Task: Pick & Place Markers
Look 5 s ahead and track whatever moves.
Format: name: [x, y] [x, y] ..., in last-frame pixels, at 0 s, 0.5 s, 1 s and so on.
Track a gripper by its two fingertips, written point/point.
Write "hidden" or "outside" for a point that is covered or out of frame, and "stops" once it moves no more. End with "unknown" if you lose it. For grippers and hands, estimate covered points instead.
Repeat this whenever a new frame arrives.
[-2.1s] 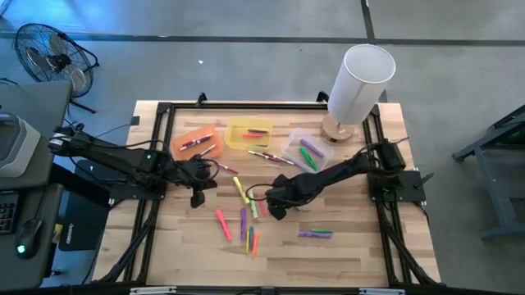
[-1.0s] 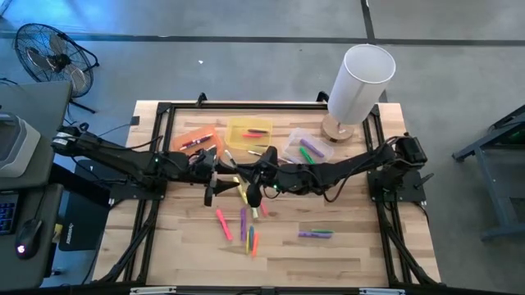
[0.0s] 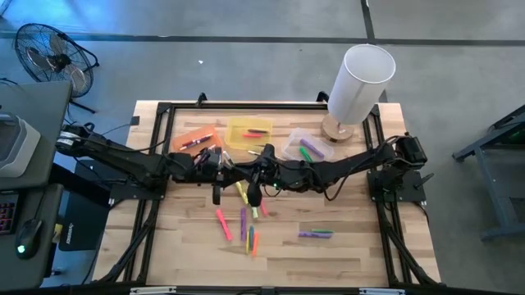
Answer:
green and white pen: [230, 163] [230, 167] hidden hidden hidden hidden [198, 145] hidden [198, 145] stops
robot's left gripper: [246, 175]/[246, 177] [244, 177]/[244, 179] [202, 152]/[203, 154] [198, 145]/[199, 147] [197, 151]/[199, 153] [199, 149]/[201, 151] [217, 141]/[218, 144] [235, 179]/[235, 179] [247, 204]/[247, 204] [238, 212]/[238, 212] [233, 215]/[233, 215]
robot's right gripper: [233, 166]/[234, 165] [234, 169]/[236, 165] [236, 179]/[239, 174] [236, 181]/[239, 175] [237, 184]/[239, 178] [237, 184]/[240, 178] [246, 192]/[249, 186] [266, 201]/[269, 195] [285, 210]/[286, 209] [301, 232]/[301, 232] [305, 235]/[305, 235]

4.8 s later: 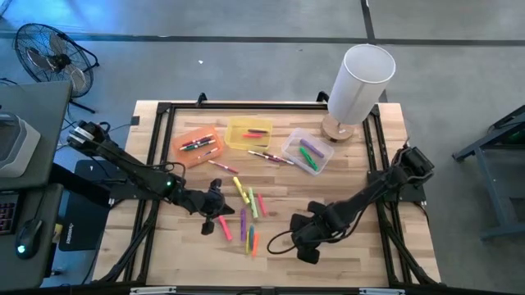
purple marker: hidden hidden hidden hidden [296, 195] hidden [312, 152] [311, 153] hidden hidden hidden
robot's left gripper: [235, 213]/[235, 213] [233, 215]/[233, 215] [233, 215]/[233, 215] [232, 217]/[232, 217] [233, 220]/[233, 220] [239, 209]/[239, 209] [241, 192]/[241, 192] [237, 203]/[237, 203] stops
robot's right gripper: [304, 236]/[304, 236] [307, 238]/[307, 237] [308, 239]/[308, 232] [304, 236]/[304, 233] [284, 210]/[285, 207] [300, 154]/[302, 152] [301, 151]/[303, 149] [304, 153]/[306, 149] [304, 155]/[305, 151] [304, 154]/[306, 149] [302, 159]/[306, 148]

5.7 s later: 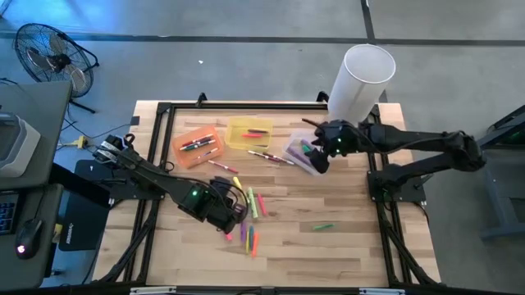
pink highlighter: [223, 225] [223, 225] [223, 225] [223, 224] [224, 224] hidden hidden [256, 149] [287, 144] [302, 150] [300, 158]
robot's left gripper: [228, 201]/[231, 202] [220, 203]/[229, 207] [211, 216]/[221, 217] [218, 230]/[228, 230] [225, 232]/[228, 232] [232, 222]/[234, 223] [233, 186]/[235, 188] [247, 152]/[248, 155] [287, 143]/[287, 147] [298, 147]/[298, 151] [293, 143]/[294, 148]
robot's right gripper: [304, 154]/[311, 145] [306, 176]/[311, 165] [305, 200]/[306, 188] [307, 205]/[306, 192] [308, 206]/[306, 194] [309, 208]/[307, 195] [302, 190]/[305, 178] [299, 177]/[305, 168] stops

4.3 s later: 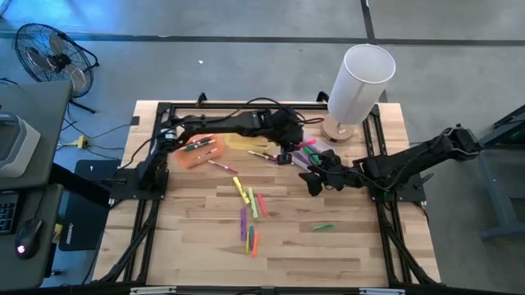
pink highlighter: [303, 145] [301, 158] stops
robot's left gripper: [299, 145]/[299, 148] [296, 142]/[297, 147] [296, 156]/[296, 157] [267, 181]/[267, 181] [236, 196]/[236, 196] [218, 190]/[218, 190] [212, 190]/[212, 190] [211, 193]/[211, 193] [211, 192]/[211, 192] [216, 170]/[217, 174] [215, 159]/[217, 164]
robot's right gripper: [298, 175]/[306, 169] [298, 178]/[305, 171] [300, 189]/[304, 179] [302, 194]/[305, 181] [298, 192]/[300, 185] [269, 192]/[269, 192] [260, 203]/[261, 201] [262, 202]/[266, 198] [282, 185]/[283, 184] [265, 138]/[265, 137] [250, 137]/[250, 136]

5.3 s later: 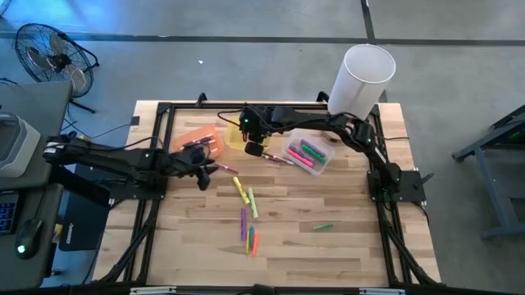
red and white pen: [223, 166] [223, 166] [223, 166] [223, 166] [223, 166] [223, 168] [222, 171] [221, 168] [209, 152] [202, 147] [202, 153]
robot's left gripper: [215, 161]/[219, 167] [216, 162]/[219, 169] [220, 161]/[220, 170] [224, 158]/[222, 166] [228, 165]/[225, 172] [226, 166]/[223, 173] [224, 175]/[224, 176] [226, 177]/[226, 178] [211, 146]/[211, 147] [196, 142]/[197, 144] [201, 134]/[205, 139]
robot's right gripper: [250, 136]/[251, 133] [257, 143]/[258, 139] [264, 162]/[265, 161] [279, 179]/[279, 179] [300, 180]/[300, 180] [303, 177]/[303, 177] [303, 171]/[303, 171] [301, 172]/[301, 172] [298, 169]/[298, 169] stops

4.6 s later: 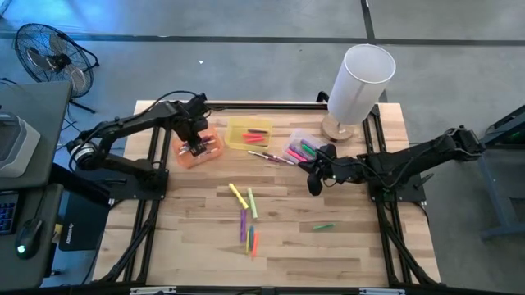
robot's left gripper: [196, 141]/[198, 144] [204, 135]/[207, 138] [213, 153]/[213, 153] [227, 167]/[227, 168] [236, 193]/[236, 193] [236, 195]/[236, 195] [236, 197]/[236, 197] [235, 197]/[235, 197] [219, 183]/[219, 183] [210, 181]/[210, 181] [208, 182]/[208, 182]
robot's right gripper: [298, 165]/[298, 165] [298, 165]/[298, 165] [298, 165]/[298, 165] [297, 168]/[297, 168] [315, 200]/[315, 200] [326, 223]/[326, 223] [326, 229]/[325, 224] [323, 228]/[322, 226] [308, 210]/[308, 208] [256, 161]/[257, 160] [245, 134]/[245, 131]

